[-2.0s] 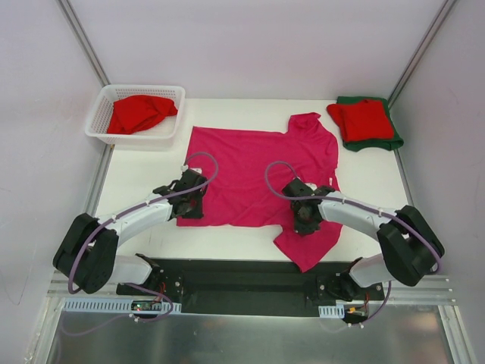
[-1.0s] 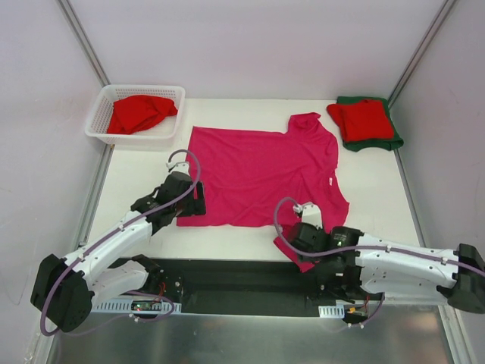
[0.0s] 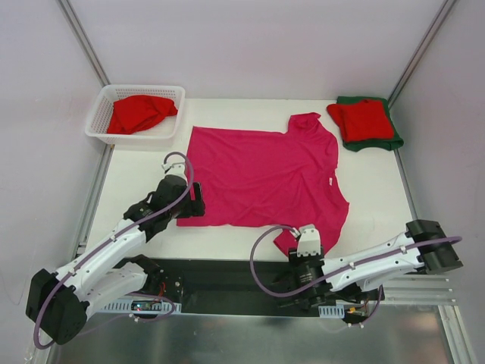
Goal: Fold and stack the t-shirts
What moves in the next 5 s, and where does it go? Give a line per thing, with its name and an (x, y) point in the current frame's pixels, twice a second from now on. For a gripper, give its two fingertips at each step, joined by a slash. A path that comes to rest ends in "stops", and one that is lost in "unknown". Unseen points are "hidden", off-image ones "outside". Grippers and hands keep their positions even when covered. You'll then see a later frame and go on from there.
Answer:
robot's left gripper: (183, 206)/(204, 205) (183, 206)/(204, 206) (183, 207)/(204, 207) (183, 207)/(204, 207) (183, 207)/(204, 207) (183, 207)/(204, 207) (183, 207)/(204, 207) (183, 208)/(204, 207) (183, 208)/(204, 207) (182, 215)/(202, 213) (175, 225)/(193, 222)

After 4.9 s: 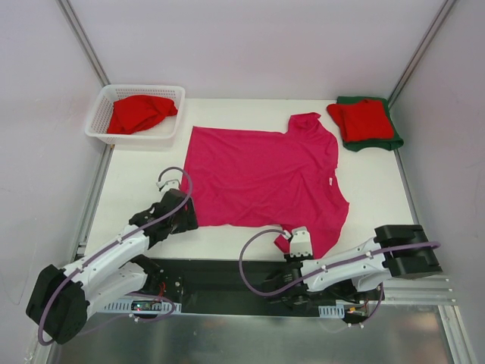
pink t-shirt: (269, 182) (269, 182) (269, 182) (269, 182) (269, 182) (269, 182) (269, 182) (269, 181) (268, 178) (267, 170) (270, 175)
robot's left gripper: (176, 224)/(194, 221) (167, 220)/(184, 216) (176, 224)/(191, 219) (177, 224)/(188, 219) (181, 223)/(185, 222) (182, 223)/(182, 222) (182, 221)/(182, 221) (181, 211)/(182, 211) (178, 198)/(178, 198) (171, 194)/(171, 194) (170, 192)/(170, 192)
robot's right gripper: (303, 264)/(303, 264) (304, 262)/(304, 262) (305, 260)/(305, 260) (304, 260)/(304, 260) (304, 260)/(304, 260) (304, 260)/(304, 260) (304, 260)/(304, 260) (310, 249)/(310, 249) (308, 235)/(308, 235) (331, 209)/(331, 209) (350, 201)/(350, 201)

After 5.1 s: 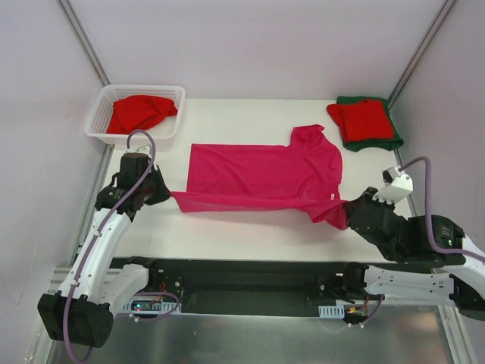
robot's left gripper: (169, 193)/(170, 193) (171, 187)/(171, 187) (171, 186)/(171, 185) (170, 187)/(170, 187) (170, 187)/(170, 187) (168, 187)/(168, 187) (170, 187)/(170, 187) (173, 188)/(174, 188) (175, 182)/(175, 182) (179, 178)/(179, 177) (188, 182)/(188, 182)
robot's right gripper: (347, 203)/(347, 203) (351, 205)/(351, 205) (347, 203)/(347, 203) (350, 194)/(350, 194) (332, 197)/(332, 197) (329, 193)/(329, 193) (344, 190)/(344, 190) (350, 181)/(350, 181) (351, 176)/(351, 176) (345, 179)/(345, 179) (337, 179)/(337, 179)

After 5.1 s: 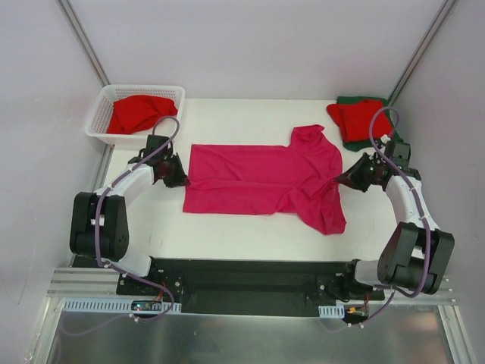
robot's left gripper: (189, 182)/(190, 182) (180, 185)/(200, 176) (182, 179)/(203, 170) (207, 190)/(221, 186) (209, 195)/(222, 192) (213, 197)/(225, 194) stops
robot's right gripper: (336, 179)/(336, 179) (334, 178)/(334, 178) (327, 169)/(327, 169) (322, 167)/(322, 167) (322, 161)/(331, 168) (314, 175)/(321, 179) (305, 184)/(312, 187) (307, 172)/(315, 175) (308, 176)/(316, 179) (308, 179)/(315, 181) (310, 180)/(310, 180)

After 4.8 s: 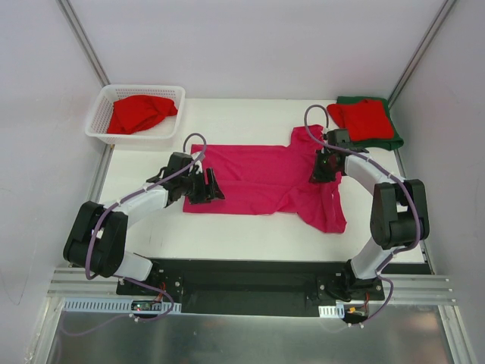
robot's left gripper: (212, 200)/(224, 197) (212, 200)/(224, 197) (212, 200)/(224, 197) (212, 200)/(224, 197) (214, 200)/(222, 198) (216, 201)/(223, 199) (206, 203)/(212, 201) (200, 204)/(205, 201) (204, 197)/(210, 195) (212, 199)/(212, 199) (211, 196)/(211, 196)
robot's right gripper: (310, 181)/(311, 181) (306, 177)/(306, 177) (297, 166)/(297, 166) (295, 163)/(309, 167) (304, 189)/(320, 193) (308, 208)/(324, 213) (309, 210)/(325, 215) (320, 206)/(338, 211) stops

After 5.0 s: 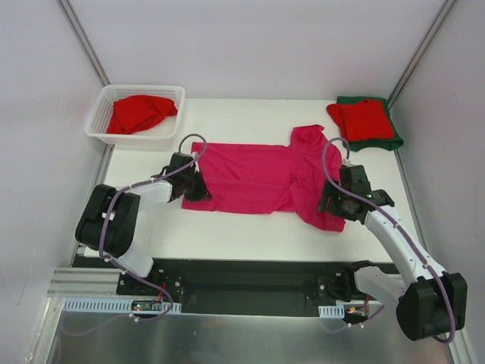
pink t-shirt: (271, 178) (267, 180) (263, 181) (262, 184) stops
robot's left gripper: (210, 196)/(211, 196) (205, 200)/(205, 200) (201, 202)/(201, 202) (194, 205)/(194, 205) (191, 206)/(191, 206) (190, 206)/(190, 206) (192, 197)/(192, 197) (201, 191)/(202, 191) (204, 197)/(204, 197) (202, 198)/(202, 198) (200, 198)/(200, 198)
robot's right gripper: (319, 209)/(337, 214) (318, 217)/(332, 221) (328, 217)/(328, 217) (339, 214)/(339, 214) (347, 215)/(347, 215) (342, 214)/(358, 216) (337, 198)/(349, 201) (312, 211)/(312, 211) (309, 217)/(309, 217) (311, 223)/(311, 223) (305, 223)/(305, 223)

